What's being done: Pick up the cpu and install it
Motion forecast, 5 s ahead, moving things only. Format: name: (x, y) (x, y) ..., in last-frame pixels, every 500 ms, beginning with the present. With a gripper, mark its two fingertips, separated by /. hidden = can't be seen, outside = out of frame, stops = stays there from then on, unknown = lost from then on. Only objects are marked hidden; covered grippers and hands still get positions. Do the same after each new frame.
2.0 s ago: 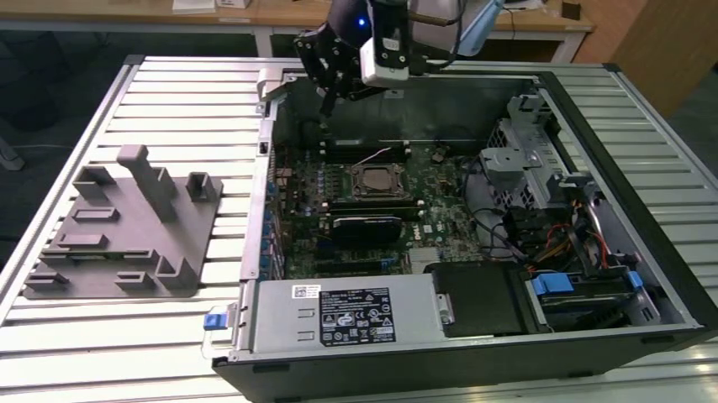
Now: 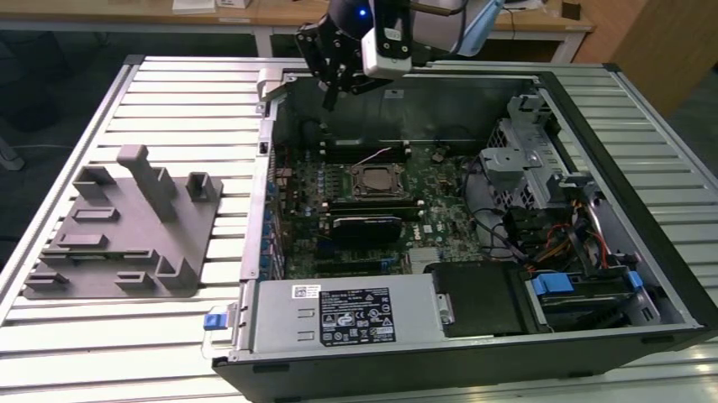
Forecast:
gripper: (328, 106)/(328, 106) (331, 107)/(330, 106) (332, 107)/(332, 107) (333, 107)/(332, 107) (333, 107)/(333, 107) (335, 108)/(335, 108) (338, 108)/(337, 108) (341, 109)/(340, 109) (344, 110)/(344, 109) (347, 110)/(347, 110) (351, 111)/(350, 110)

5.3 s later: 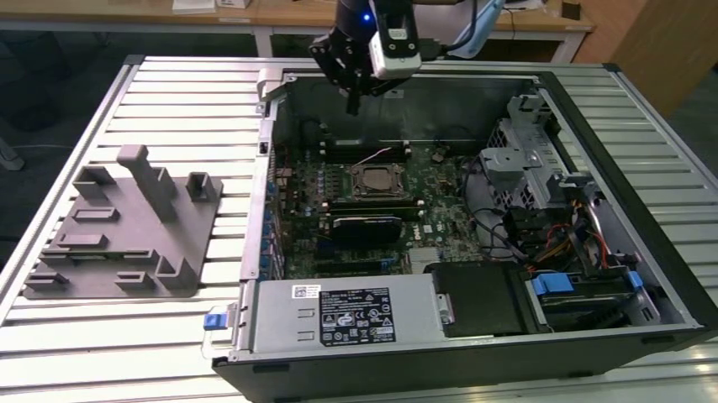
gripper: (352, 111)/(352, 111) (355, 111)/(354, 111) (356, 113)/(356, 113) (358, 115)/(358, 115) (361, 116)/(361, 116) (364, 117)/(363, 117) (365, 117)/(365, 117) stops

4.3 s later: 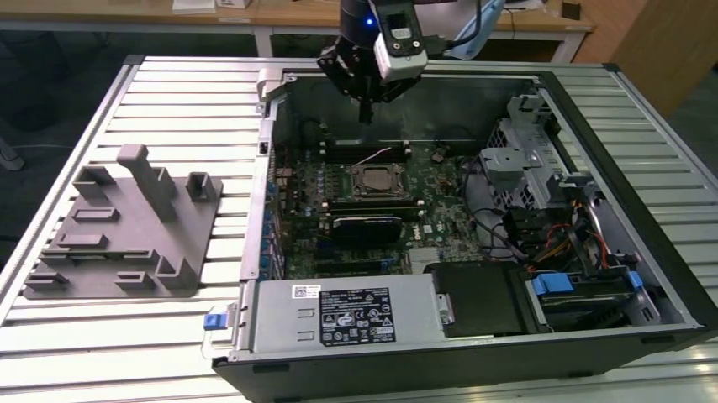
gripper: (365, 120)/(365, 120) (365, 122)/(365, 122) (365, 124)/(365, 124) (368, 125)/(368, 124) (371, 125)/(371, 125) (372, 128)/(372, 128) (372, 132)/(371, 132) (371, 134)/(371, 134) (371, 134)/(370, 134) (371, 137)/(370, 137) (371, 140)/(370, 140)

